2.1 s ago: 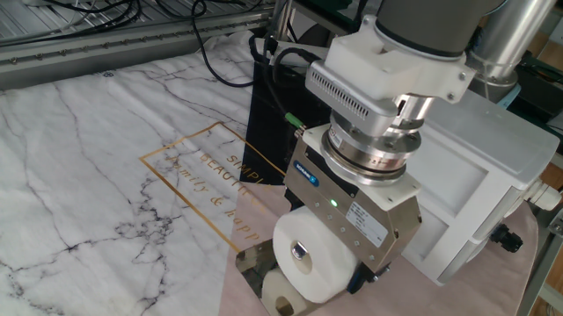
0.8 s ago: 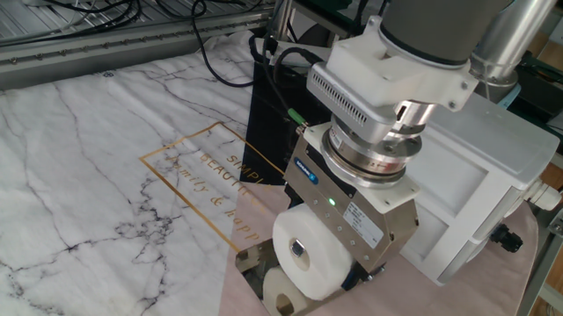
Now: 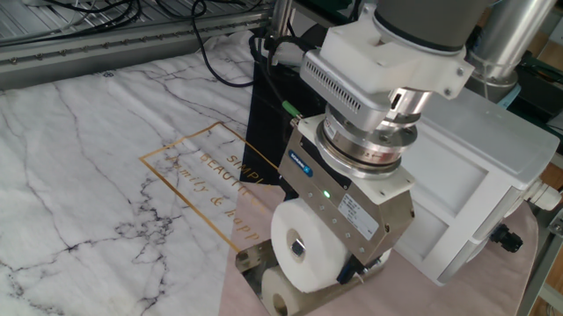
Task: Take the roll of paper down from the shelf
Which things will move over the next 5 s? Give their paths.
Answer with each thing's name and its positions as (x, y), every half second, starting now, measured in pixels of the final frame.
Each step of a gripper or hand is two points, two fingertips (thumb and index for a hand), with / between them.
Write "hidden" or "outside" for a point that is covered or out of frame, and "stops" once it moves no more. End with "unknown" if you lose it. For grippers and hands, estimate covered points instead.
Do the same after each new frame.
white paper roll: (327, 236) (324, 237) (323, 247) (318, 251) (316, 254) (316, 256) (318, 254) (321, 249) (324, 246) (321, 249) (323, 250)
robot gripper: (284, 217)/(340, 282) (280, 215)/(337, 283) (274, 219)/(334, 289) (269, 224)/(330, 292) (262, 226)/(324, 296) (256, 228)/(319, 301) (254, 226)/(317, 299) (252, 222)/(317, 292) (256, 216)/(318, 287) (260, 217)/(316, 292) (266, 217)/(322, 291)

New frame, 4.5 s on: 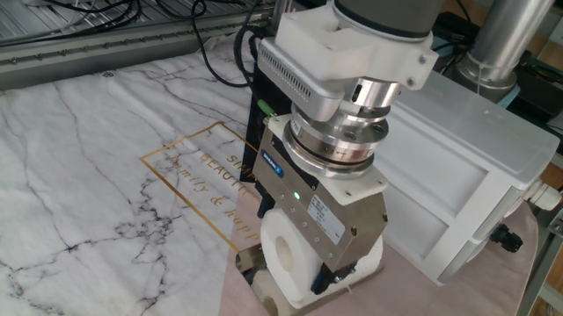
white paper roll: (321, 249) (323, 250) (325, 251) (326, 250) (328, 248) (329, 247) (328, 245) (328, 241) (327, 238) (327, 241) (327, 244)
robot gripper: (260, 217)/(316, 292) (266, 217)/(322, 291) (270, 217)/(326, 291) (275, 217)/(333, 289) (280, 217)/(340, 288) (285, 216)/(345, 286) (287, 216)/(344, 284) (287, 214)/(342, 282) (287, 211)/(341, 280) (286, 207)/(341, 276) (285, 203)/(342, 273)

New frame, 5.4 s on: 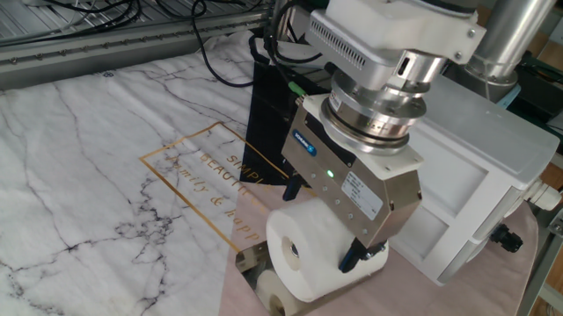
robot gripper: (285, 200)/(343, 271) (288, 194)/(351, 265) (287, 186)/(357, 257) (278, 174)/(360, 248) (272, 164)/(358, 247) (269, 160)/(359, 243) (261, 156)/(345, 233) (251, 140)/(327, 209) (271, 145)/(317, 181) (301, 162)/(311, 170) (326, 178)/(337, 187)
human hand: outside outside outside outside outside outside (206, 199)/(224, 131) (238, 189)/(255, 114) (184, 212)/(212, 133) outside outside

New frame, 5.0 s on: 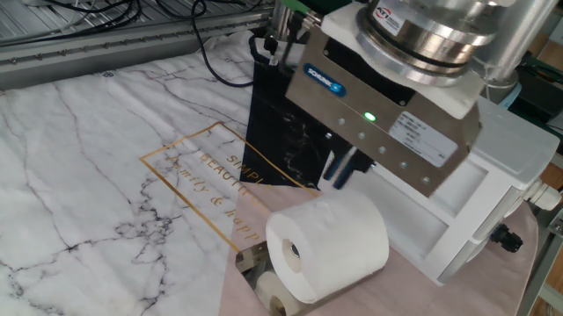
robot gripper: (326, 178)/(337, 187) (313, 170)/(368, 216) (309, 168)/(378, 229) (310, 168)/(378, 228) (306, 175)/(368, 236) (309, 173)/(358, 227) (313, 176)/(353, 221) (319, 174)/(362, 220) (310, 169)/(369, 226) stops

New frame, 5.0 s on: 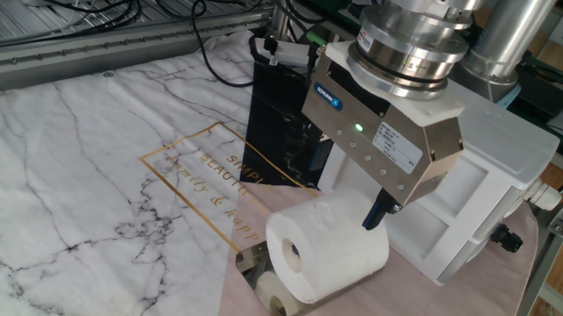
robot gripper: (311, 170)/(366, 228) (318, 172)/(360, 220) (318, 172)/(373, 231) (307, 181)/(368, 246) (299, 187)/(363, 255) (292, 188)/(354, 259) (291, 191)/(354, 262) (295, 194)/(359, 263) (296, 197)/(360, 265) (295, 203)/(356, 271) (293, 208)/(350, 275)

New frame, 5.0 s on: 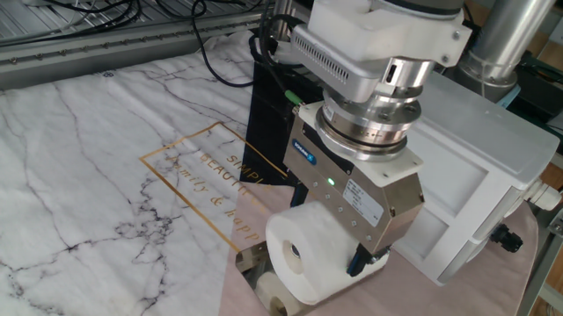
white paper roll: (327, 248) (325, 250) (323, 251) (322, 252) (320, 251) (316, 253) (313, 253) (310, 254) (309, 253) (311, 249) (309, 244)
robot gripper: (293, 208)/(350, 275) (289, 213)/(345, 276) (285, 215)/(344, 281) (281, 217)/(342, 286) (280, 219)/(340, 290) (273, 225)/(329, 296) (271, 227)/(325, 298) (268, 228)/(321, 299) (268, 229)/(319, 300) (270, 226)/(320, 297) (268, 221)/(318, 292)

